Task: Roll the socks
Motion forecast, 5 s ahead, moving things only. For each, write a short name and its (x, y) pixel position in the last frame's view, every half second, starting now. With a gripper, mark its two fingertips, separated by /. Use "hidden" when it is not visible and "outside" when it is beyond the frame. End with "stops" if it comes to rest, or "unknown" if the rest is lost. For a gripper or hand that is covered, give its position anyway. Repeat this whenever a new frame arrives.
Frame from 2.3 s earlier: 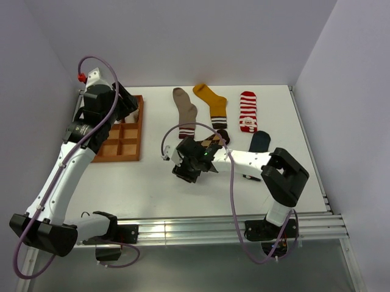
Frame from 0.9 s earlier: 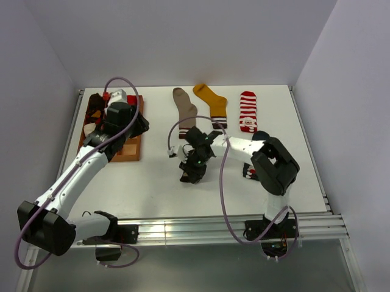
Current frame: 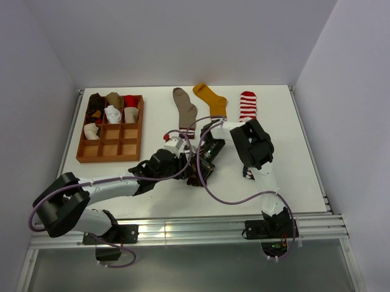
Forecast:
robot's left gripper: (186, 167)/(192, 169) (190, 177)/(197, 180) (193, 179)/(195, 179) (196, 175)/(196, 175) (188, 182)/(188, 182) (188, 185)/(188, 185) (192, 186)/(192, 186) (193, 186)/(193, 186) (193, 186)/(193, 186) (193, 186)/(193, 186) (187, 181)/(195, 180)
robot's right gripper: (199, 185)/(200, 185) (199, 185)/(200, 185) (200, 185)/(201, 185) (200, 178)/(204, 176) (217, 159)/(222, 156) (214, 169)/(217, 161) (202, 188)/(201, 178) (200, 198)/(198, 189) (198, 193)/(196, 185) (197, 186)/(197, 185) (205, 184)/(205, 182)

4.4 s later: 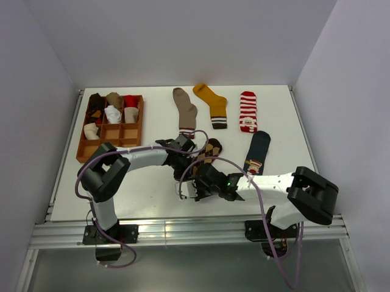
brown argyle sock: (203, 161) (208, 160) (212, 158) (214, 159) (216, 159) (215, 160) (200, 158) (196, 163) stops
robot's left gripper: (193, 186)/(193, 186) (188, 183)/(195, 182) (185, 173)/(192, 171) (195, 163)/(204, 160) (203, 158)/(208, 156) (207, 159)/(207, 159) (181, 160)/(181, 160) (178, 159)/(178, 159) (173, 156)/(178, 155) (191, 172)/(197, 174) (194, 175)/(199, 177)
robot's right gripper: (197, 186)/(197, 185) (204, 184)/(204, 183) (211, 179)/(211, 178) (214, 179)/(214, 178) (216, 178)/(216, 178) (216, 179)/(216, 178) (205, 172)/(205, 171) (202, 181)/(202, 181) (202, 180)/(202, 180) stops

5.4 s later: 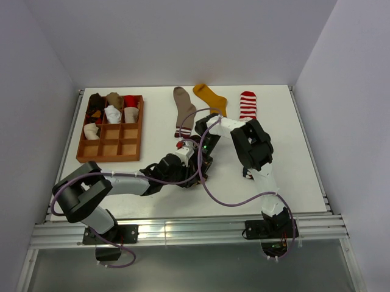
brown argyle sock: (196, 163) (196, 163) (191, 164) (188, 164) (188, 167) (188, 171) (187, 171) (188, 175) (191, 177) stops
robot's left gripper: (193, 179)/(197, 180) (197, 180)/(197, 180) (190, 181)/(190, 181) (185, 184)/(185, 184) (184, 189)/(184, 189) (183, 192)/(183, 192) (177, 186)/(180, 184) (168, 174)/(170, 173) (172, 179)/(175, 178) (181, 185)/(187, 185) (186, 189)/(191, 190)
robot's right gripper: (199, 180)/(199, 180) (199, 178)/(202, 176) (212, 167)/(215, 161) (206, 191)/(205, 179) (196, 201)/(192, 190) (191, 195)/(189, 189) (189, 191)/(188, 189) (193, 189)/(192, 187) (194, 192)/(194, 191) stops

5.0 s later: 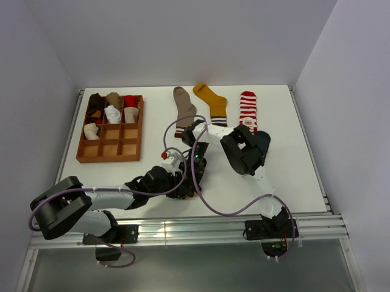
brown argyle sock: (192, 178) (195, 176) (198, 175) (199, 175) (198, 175) (198, 175) (198, 174) (198, 174) (201, 177) (203, 179) (204, 179)
robot's left gripper: (187, 190)/(191, 191) (197, 189)/(197, 189) (199, 189)/(199, 189) (198, 188)/(198, 188) (196, 188)/(196, 188) (195, 188)/(195, 188) (192, 187)/(194, 185) (186, 181)/(189, 180) (179, 176)/(183, 174) (183, 175)/(191, 176) (193, 181)/(200, 186)
robot's right gripper: (194, 190)/(194, 190) (195, 184)/(197, 179) (206, 161)/(209, 156) (216, 168)/(218, 159) (207, 199)/(205, 186) (201, 197)/(198, 186) (197, 190)/(197, 186) (200, 187)/(199, 186) (201, 188)/(201, 186) (203, 190)/(203, 189) (204, 190)/(204, 189)

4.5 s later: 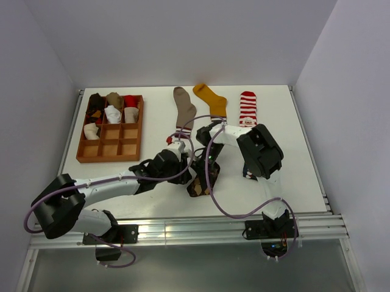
brown argyle sock: (204, 179) (204, 179) (205, 178) (208, 177) (209, 176) (209, 176) (209, 176) (209, 176) (210, 175) stops
robot's left gripper: (184, 175)/(191, 176) (194, 182)/(201, 187) (195, 184)/(201, 189) (202, 186)/(202, 186) (204, 185)/(204, 185) (204, 185)/(204, 185) (204, 185)/(204, 185) (204, 185)/(204, 185) (205, 184)/(205, 184) (211, 180)/(211, 180) (211, 183)/(211, 183)
robot's right gripper: (203, 190)/(203, 189) (204, 190)/(204, 189) (204, 190)/(205, 189) (206, 190)/(207, 187) (211, 172)/(214, 169) (220, 163)/(225, 160) (222, 164)/(228, 162) (220, 167)/(226, 165) (219, 161)/(219, 161) (212, 156)/(212, 156) (207, 155)/(212, 151)

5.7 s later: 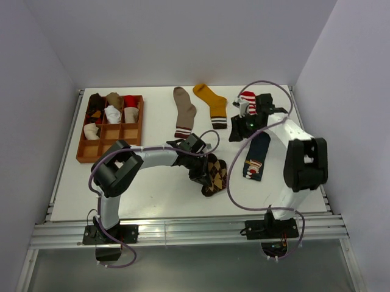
brown argyle sock: (214, 175) (214, 175) (214, 175) (214, 175) (214, 174) (213, 172) (213, 172) (213, 171) (212, 171) (211, 170) (209, 169)
robot's left gripper: (211, 186)/(211, 186) (211, 186)/(211, 186) (212, 186)/(212, 186) (212, 186)/(212, 186) (211, 186)/(211, 186) (200, 173)/(206, 172) (203, 168)/(210, 168) (213, 166)/(218, 166) (215, 167)/(218, 167) (213, 167)/(213, 167) (197, 162)/(197, 162)
robot's right gripper: (229, 140)/(235, 137) (233, 173)/(236, 163) (224, 193)/(222, 179) (217, 196)/(213, 183) (215, 188)/(214, 184) (212, 185)/(211, 181) (211, 185)/(210, 181) (211, 184)/(210, 180) (210, 182)/(209, 179) (210, 181)/(209, 178) (205, 179)/(205, 176)

